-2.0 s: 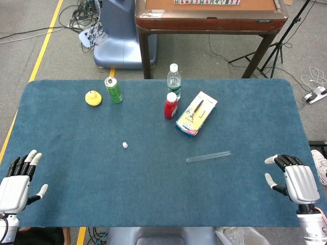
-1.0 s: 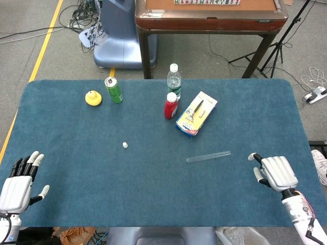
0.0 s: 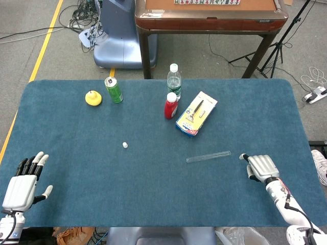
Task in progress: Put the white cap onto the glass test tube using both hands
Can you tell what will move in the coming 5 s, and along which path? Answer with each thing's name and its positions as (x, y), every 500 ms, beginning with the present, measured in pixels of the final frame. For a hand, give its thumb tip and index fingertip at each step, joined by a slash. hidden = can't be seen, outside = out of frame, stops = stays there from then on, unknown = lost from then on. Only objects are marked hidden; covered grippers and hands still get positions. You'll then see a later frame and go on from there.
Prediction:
glass test tube: (208, 157) (208, 157) (205, 157) (190, 158) (178, 160) (176, 161) (176, 161) (176, 161) (177, 161) (185, 164) (198, 165)
right robot hand: (248, 166)/(241, 158) (245, 162)/(238, 155) (235, 160)/(228, 152) (218, 156)/(211, 149) (203, 152)/(195, 144) (186, 159)/(176, 152) (172, 167)/(162, 161) (168, 167)/(161, 166) (168, 170)/(163, 170) (180, 172)/(177, 174) (195, 169)/(192, 171)

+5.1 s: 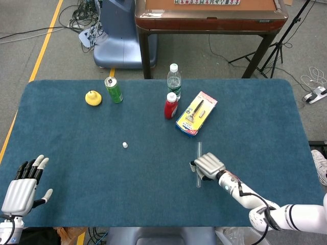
glass test tube: (199, 165) (200, 165) (200, 165) (194, 166) (186, 169) (184, 170) (186, 170) (190, 168) (192, 166) (192, 164) (193, 160)
left robot hand: (51, 190)/(48, 159) (52, 190)/(49, 159) (52, 190)/(49, 159) (49, 191)/(45, 160) (47, 192)/(43, 161) (48, 192)/(44, 161) (48, 192)/(44, 161) (47, 192)/(43, 161) (46, 193)/(42, 162) stops
right robot hand: (197, 169)/(194, 170) (219, 157)/(213, 155) (217, 154)/(210, 150) (200, 155)/(192, 151) (185, 160)/(177, 156) (188, 175)/(181, 172) (196, 180)/(192, 180) (203, 174)/(200, 173) (198, 170)/(195, 170) (192, 167)/(190, 168) (194, 160)/(191, 160)

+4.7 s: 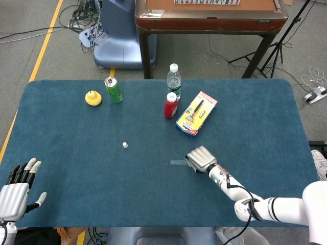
glass test tube: (193, 163) (194, 157) (193, 155) (193, 155) (193, 155) (193, 155) (193, 155) (193, 155) (193, 155) (193, 154) (198, 151)
left robot hand: (45, 193)/(40, 162) (45, 192)/(41, 161) (54, 182)/(53, 151) (76, 174)/(81, 145) (93, 167)/(103, 141) (89, 171)/(99, 145) (87, 173)/(97, 148) (86, 173)/(97, 148) (86, 173)/(95, 148) (84, 173)/(94, 148) (87, 170)/(96, 144)
right robot hand: (192, 164)/(190, 165) (196, 156)/(193, 155) (209, 149)/(204, 141) (206, 154)/(201, 147) (199, 158)/(195, 152) (194, 158)/(190, 150) (191, 158)/(188, 150) (190, 158)/(188, 152) (190, 157)/(188, 152) (190, 158)/(188, 152) (193, 155)/(191, 149)

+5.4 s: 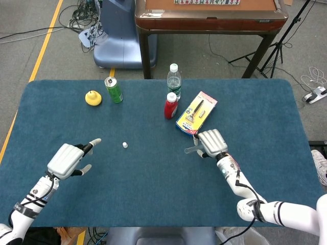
glass test tube: (205, 146) (220, 141) (228, 139) (229, 139) (228, 141) (228, 142) stops
small white cap: (125, 145) (125, 145) (125, 145) (125, 145) (125, 145) (124, 149) (123, 150) (122, 152) (121, 153) stops
left robot hand: (90, 166)/(100, 140) (102, 164)/(115, 139) (112, 162)/(126, 139) (118, 155)/(130, 136) (117, 155)/(127, 139) (113, 161)/(123, 146) (113, 160)/(122, 144) (112, 162)/(122, 147) (109, 165)/(120, 150) (108, 164)/(118, 149) (111, 158)/(118, 146)
right robot hand: (198, 151)/(196, 144) (213, 146)/(212, 139) (222, 144)/(221, 137) (223, 143)/(222, 137) (223, 145)/(222, 138) stops

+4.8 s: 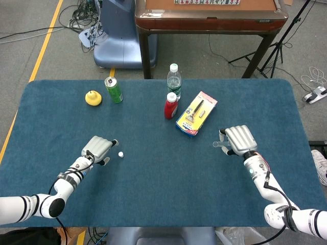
glass test tube: (227, 143) (229, 144) (230, 145) (230, 146) (230, 146) (230, 146) (229, 146) (214, 148) (192, 148) (178, 147) (171, 146)
small white cap: (121, 154) (121, 154) (121, 154) (121, 154) (121, 154) (121, 154) (121, 153) (115, 140) (119, 134) (133, 136) (143, 141)
left robot hand: (108, 159)/(117, 144) (115, 158)/(121, 148) (118, 159)/(124, 150) (119, 159)/(123, 150) (119, 158)/(123, 150) (120, 157)/(122, 151) (120, 156)/(122, 150) (114, 143)/(115, 136) (116, 138)/(118, 130) (130, 140)/(133, 132) (141, 145)/(144, 137)
right robot hand: (223, 147)/(222, 140) (225, 148)/(224, 141) (226, 148)/(224, 142) (226, 149)/(225, 142) (227, 149)/(226, 143) (227, 150)/(226, 143) (225, 150)/(224, 143) (207, 150)/(206, 143) (182, 150)/(181, 142) (169, 148)/(168, 140) (162, 148)/(161, 140)

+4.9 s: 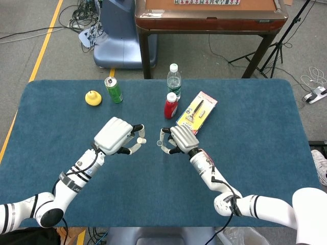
glass test tube: (171, 146) (168, 146) (164, 145) (163, 145) (164, 146) (164, 146) (165, 147) (170, 148) (177, 151) (179, 153) (180, 153)
small white cap: (142, 141) (147, 143) (149, 143) (149, 144) (149, 144) (147, 145) (146, 146) (150, 150) (156, 156) stops
left robot hand: (139, 144)/(142, 137) (145, 147)/(149, 139) (146, 147)/(151, 139) (146, 147)/(150, 140) (146, 148)/(150, 141) (144, 148)/(148, 141) (141, 149)/(146, 139) (131, 148)/(142, 127) (117, 144)/(129, 115) (107, 145)/(117, 117) (104, 146)/(114, 119)
right robot hand: (162, 148)/(161, 140) (159, 148)/(157, 140) (154, 148)/(153, 140) (153, 148)/(152, 140) (153, 148)/(152, 140) (154, 148)/(152, 141) (156, 150)/(154, 143) (165, 151)/(163, 144) (176, 155)/(174, 149) (175, 158)/(173, 151) (175, 154)/(172, 149)

